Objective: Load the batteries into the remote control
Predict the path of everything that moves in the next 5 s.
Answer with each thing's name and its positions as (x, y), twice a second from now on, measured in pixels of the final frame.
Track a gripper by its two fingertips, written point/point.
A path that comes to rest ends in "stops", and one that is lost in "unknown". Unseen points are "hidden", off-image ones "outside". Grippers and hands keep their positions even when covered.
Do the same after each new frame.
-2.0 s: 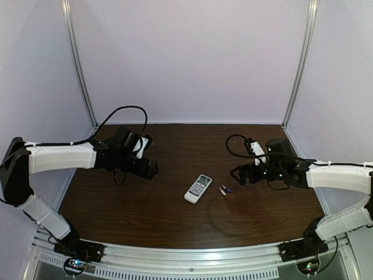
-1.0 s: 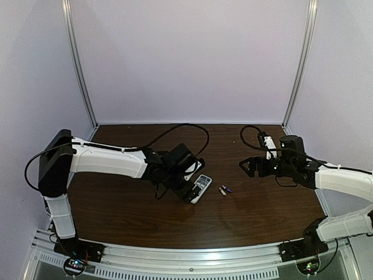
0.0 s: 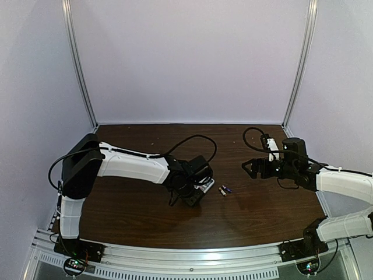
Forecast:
white remote control: (200, 191) (199, 187) (206, 163) (211, 163) (209, 170) (208, 175) (209, 181) (209, 182) (209, 189) (209, 179) (216, 154)
white battery cover: hidden hidden hidden hidden hidden (190, 193) (190, 198) (190, 200) (195, 208) (194, 195) (201, 162)
left gripper: (196, 202)/(188, 197) (195, 199)/(187, 194) (200, 180)/(193, 172) (196, 182)/(195, 171) (187, 188)/(193, 177) (183, 192)/(192, 181) (182, 197)/(193, 184) (182, 199)/(194, 185) (185, 201)/(194, 194) (183, 179)/(191, 173) (176, 139)/(176, 138)
right gripper: (242, 166)/(242, 164) (242, 166)/(242, 164) (241, 160)/(244, 155) (240, 156)/(241, 140) (233, 165)/(227, 141) (223, 180)/(222, 157) (217, 185)/(222, 166) (219, 185)/(222, 165) (218, 186)/(222, 172) (216, 174)/(220, 164) (221, 148)/(224, 145)

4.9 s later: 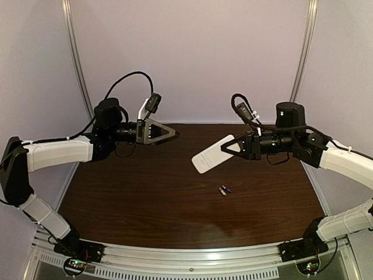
white remote control: (216, 154) (216, 152) (212, 153) (208, 154) (206, 155) (207, 156) (208, 157) (209, 158) (222, 155) (227, 156) (228, 159)
white battery cover: (200, 164) (202, 156) (197, 156) (193, 156) (191, 158) (192, 159) (191, 159) (190, 159) (179, 171) (176, 180) (173, 184)
left gripper: (178, 135)/(178, 134) (168, 150)/(168, 149) (176, 153)/(176, 151) (185, 155)/(185, 153) (188, 157)/(188, 155) (189, 158)/(188, 156) (189, 158)/(189, 157) (190, 159)/(189, 157) (180, 170)/(179, 168) (176, 179)/(176, 177) (173, 183)/(173, 181)
right gripper: (221, 148)/(224, 145) (222, 148)/(224, 145) (218, 149)/(221, 147) (215, 150)/(217, 148) (213, 152)/(215, 150) (213, 153)/(215, 151) (214, 154)/(216, 152) (215, 155)/(217, 153) (227, 151)/(229, 150) (232, 153)/(234, 151) (234, 156)/(236, 154)

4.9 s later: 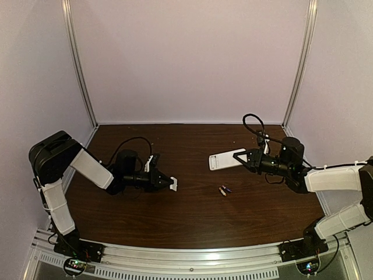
white remote control: (228, 159) (232, 158) (246, 158) (251, 161) (256, 166) (260, 162) (261, 161) (262, 160) (262, 160) (261, 163) (261, 163)
white and gold battery: (222, 191) (222, 191) (222, 191) (222, 191) (222, 191) (222, 191) (222, 191) (222, 192) (220, 195) (196, 207) hidden
left gripper: (174, 183)/(173, 181) (166, 188)/(170, 184) (194, 162)/(195, 160) (205, 174)/(207, 169) (217, 187)/(220, 178) (221, 192)/(225, 186) (221, 193)/(225, 188) (220, 194)/(225, 190) (218, 197)/(221, 194) (195, 209)/(198, 206) (195, 212)/(199, 208)
right gripper: (233, 156)/(235, 154) (238, 155)/(240, 153) (250, 155)/(253, 153) (256, 158)/(258, 157) (261, 162)/(263, 160) (264, 159)/(267, 157) (266, 158)/(268, 156) (266, 157)/(269, 156) (267, 157)/(269, 155) (265, 160)/(267, 158) (265, 160)/(267, 158)

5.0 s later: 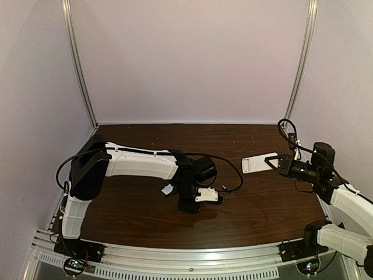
white remote control: (261, 163) (260, 163) (252, 158) (244, 152) (232, 150) (227, 151) stops
left gripper: (195, 212)/(199, 208) (195, 212)/(199, 209) (203, 178)/(204, 175) (209, 149)/(207, 146) (209, 149)/(207, 146) (209, 150)/(208, 148) (210, 151)/(209, 149) stops
right gripper: (265, 160)/(267, 158) (264, 160)/(266, 159) (257, 155)/(260, 154) (250, 151)/(253, 150) (238, 149)/(241, 147) (232, 149)/(235, 148) stops

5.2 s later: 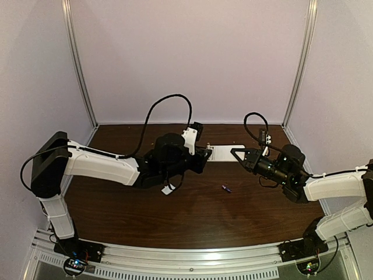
white remote control: (226, 153) (225, 154) (223, 159) (222, 165) (220, 168) (219, 171) (219, 173) stops
white and gold battery: (209, 149) (208, 152) (206, 161) (204, 169) (203, 174) (202, 176) (202, 178) (202, 180) stops
left gripper: (212, 152)/(210, 150) (213, 155)/(208, 152) (205, 165)/(202, 163) (197, 176)/(195, 175) (196, 177)/(195, 175) (198, 174)/(197, 173) (200, 174)/(199, 172) (201, 174)/(200, 173) (202, 175)/(201, 173) (203, 175)/(202, 174) (198, 176)/(196, 175)
right gripper: (230, 152)/(233, 150) (230, 152)/(233, 151) (229, 157)/(232, 156) (228, 161)/(230, 162) (227, 165)/(229, 165) (225, 167)/(228, 168) stops

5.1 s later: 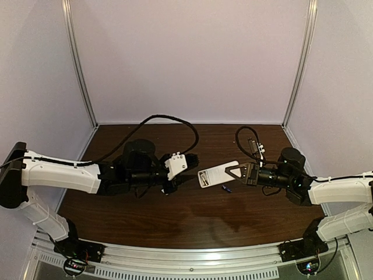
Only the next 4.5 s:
white remote control: (219, 174) (219, 171) (217, 171) (223, 168) (247, 148) (248, 159) (240, 169) (235, 173) (231, 173) (221, 167)
white and gold battery: (204, 180) (206, 177) (205, 181) (199, 190) (198, 190) hidden hidden hidden (178, 176) (187, 160)
left gripper: (196, 176)/(195, 175) (188, 178)/(187, 177) (185, 186)/(185, 184) (188, 185)/(188, 183) (203, 181)/(203, 178) (202, 193)/(196, 188) (195, 197)/(192, 193) (188, 191)/(186, 189) (181, 179)/(179, 176) (189, 163)/(188, 160)
right gripper: (225, 170)/(227, 170) (220, 169)/(223, 168) (213, 172)/(217, 170) (217, 175)/(220, 171) (244, 147)/(248, 145) (248, 157)/(250, 155) (242, 166)/(244, 164) (238, 171)/(240, 169) (235, 171)/(237, 169) (226, 165)/(228, 164)

